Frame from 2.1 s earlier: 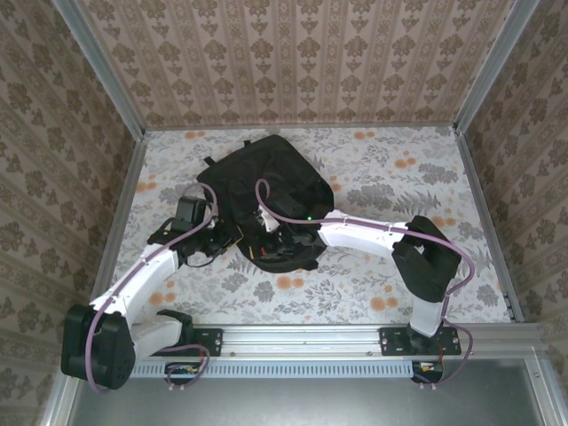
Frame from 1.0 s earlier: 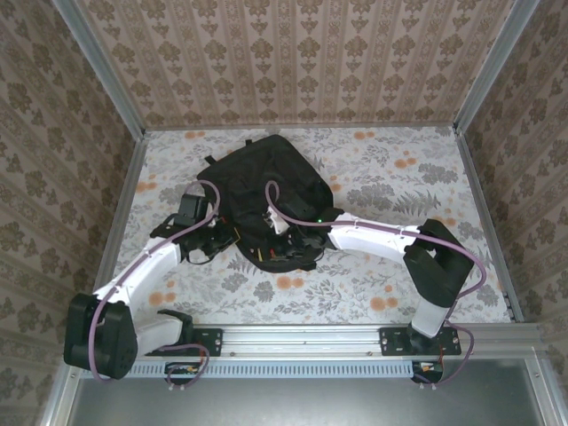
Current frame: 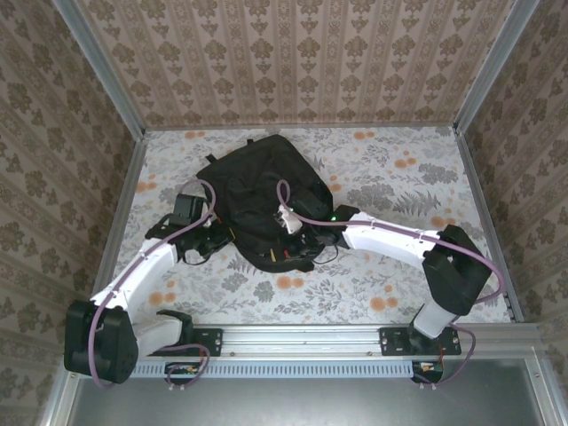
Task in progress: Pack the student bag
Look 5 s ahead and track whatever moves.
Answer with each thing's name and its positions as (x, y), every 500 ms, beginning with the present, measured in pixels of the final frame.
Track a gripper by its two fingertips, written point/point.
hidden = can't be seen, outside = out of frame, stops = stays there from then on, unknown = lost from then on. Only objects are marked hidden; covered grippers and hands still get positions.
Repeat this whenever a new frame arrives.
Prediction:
black backpack: (268, 201) (267, 200) (265, 200) (264, 200) (264, 200) (264, 200) (264, 200) (264, 200) (263, 200) (269, 195) (277, 190)
robot's left gripper: (231, 238)/(231, 238) (225, 230)/(226, 230) (198, 219)/(210, 211) (219, 246)/(229, 237) (224, 238)/(230, 232) (226, 246)/(232, 239) (229, 244)/(229, 244) (221, 242)/(222, 242) (217, 237)/(217, 237) (227, 221)/(227, 221) (246, 217)/(246, 217)
robot's right gripper: (274, 258)/(275, 258) (275, 260)/(276, 260) (237, 252)/(238, 252) (232, 249)/(232, 250) (236, 254)/(236, 254) (235, 253)/(236, 253) (242, 258)/(243, 258) (254, 259)/(255, 259) (263, 253)/(263, 253) (257, 253)/(257, 253) (259, 256)/(260, 256)

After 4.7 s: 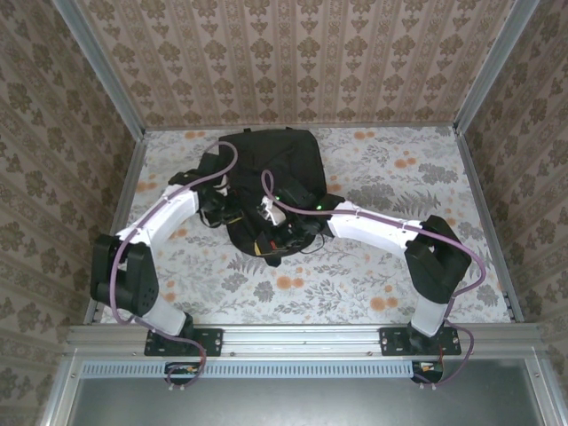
black backpack: (273, 191) (279, 189) (272, 193) (264, 196) (264, 196) (264, 196) (264, 195) (262, 194) (258, 191) stops
robot's left gripper: (238, 217)/(238, 217) (239, 217)/(239, 217) (196, 220)/(205, 214) (206, 237)/(214, 230) (210, 236)/(214, 233) (206, 235)/(206, 234) (205, 234)/(206, 234) (200, 229)/(200, 228) (185, 214)/(193, 206) (203, 237)/(212, 229) (205, 233)/(205, 233)
robot's right gripper: (257, 253)/(258, 253) (252, 255)/(253, 255) (215, 241)/(215, 241) (231, 251)/(232, 251) (230, 249)/(230, 249) (235, 251)/(235, 251) (249, 246)/(250, 246) (253, 247)/(253, 247) (225, 233)/(225, 233) (228, 237)/(228, 237) (232, 239)/(232, 239)

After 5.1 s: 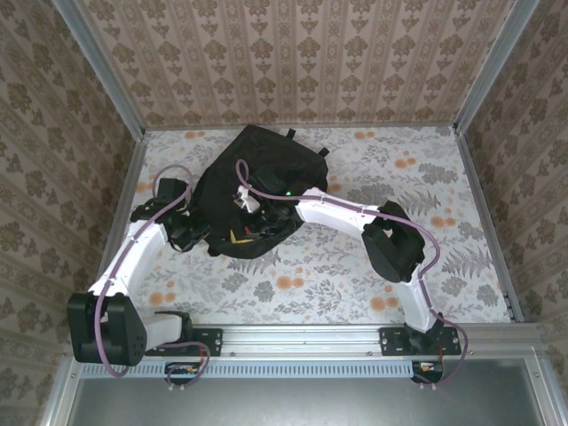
robot's left gripper: (205, 233)/(205, 233) (200, 232)/(201, 232) (197, 225)/(206, 217) (214, 244)/(226, 230) (223, 242)/(232, 231) (224, 236)/(225, 235) (217, 234)/(218, 234) stops
robot's right gripper: (234, 240)/(235, 240) (250, 240)/(250, 240) (253, 235)/(253, 235) (252, 234)/(252, 234) (252, 235)/(253, 235) (255, 238)/(255, 238) (261, 239)/(262, 239) (274, 233)/(274, 233) (279, 229)/(280, 229) (273, 221)/(274, 221) (285, 220)/(285, 220)

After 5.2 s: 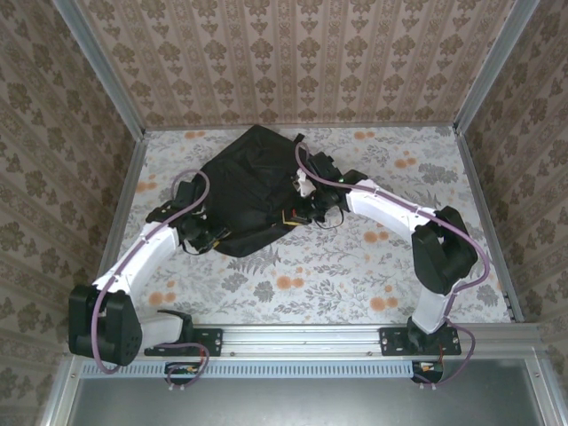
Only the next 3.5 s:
black backpack: (257, 191) (273, 199) (287, 206) (292, 209) stops
robot's left gripper: (219, 240)/(227, 233) (220, 213)/(243, 204) (209, 207)/(234, 196) (191, 192)/(222, 187) (166, 213)/(196, 207) (170, 217)/(200, 215) (171, 199)/(201, 198) (171, 199)/(201, 198)
robot's right gripper: (285, 221)/(286, 221) (318, 222)/(319, 222) (356, 220)/(357, 220) (360, 196)/(386, 209) (388, 180)/(423, 186) (395, 201)/(426, 207) (386, 194)/(417, 197) (386, 193)/(417, 197)

